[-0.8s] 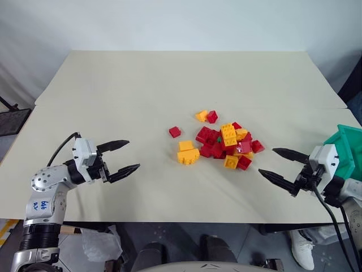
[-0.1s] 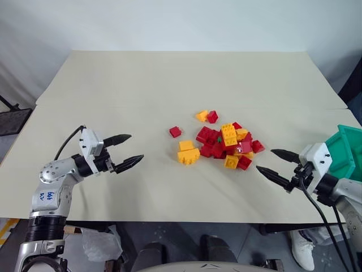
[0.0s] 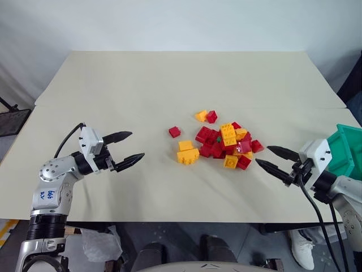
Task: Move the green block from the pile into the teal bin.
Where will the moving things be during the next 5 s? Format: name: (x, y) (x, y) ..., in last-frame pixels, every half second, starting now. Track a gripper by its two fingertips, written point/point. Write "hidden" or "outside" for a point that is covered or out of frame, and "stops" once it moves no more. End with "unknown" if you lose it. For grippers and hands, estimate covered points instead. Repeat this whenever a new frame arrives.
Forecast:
long yellow block: (228, 134) (228, 134) (228, 125) (228, 117) (227, 116) (226, 116) (225, 116) (225, 116) (224, 115) (228, 115) (231, 115)
square red block: (243, 148) (243, 148) hidden hidden hidden (242, 143) hidden hidden (241, 140) (245, 140) (247, 141)
left gripper: (133, 133)/(145, 154) (134, 135)/(146, 156) (143, 139)/(149, 167) (147, 139)/(151, 168) (149, 138)/(153, 168) (150, 138)/(156, 167) (149, 139)/(155, 167) (149, 139)/(155, 167) (148, 137)/(155, 166) (161, 133)/(166, 162) (174, 125)/(178, 155)
right gripper: (266, 147)/(255, 159) (225, 152)/(223, 154) (220, 138)/(218, 141) (224, 131)/(220, 135) (225, 130)/(219, 139) (227, 130)/(217, 143) (225, 133)/(215, 146) (224, 135)/(213, 147) (224, 129)/(214, 140) outside outside

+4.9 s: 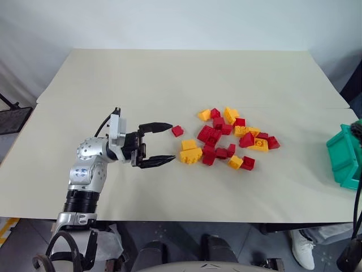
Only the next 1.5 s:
left gripper: (173, 126)/(176, 156) (179, 121)/(183, 150) (185, 116)/(189, 143) (183, 110)/(190, 133)

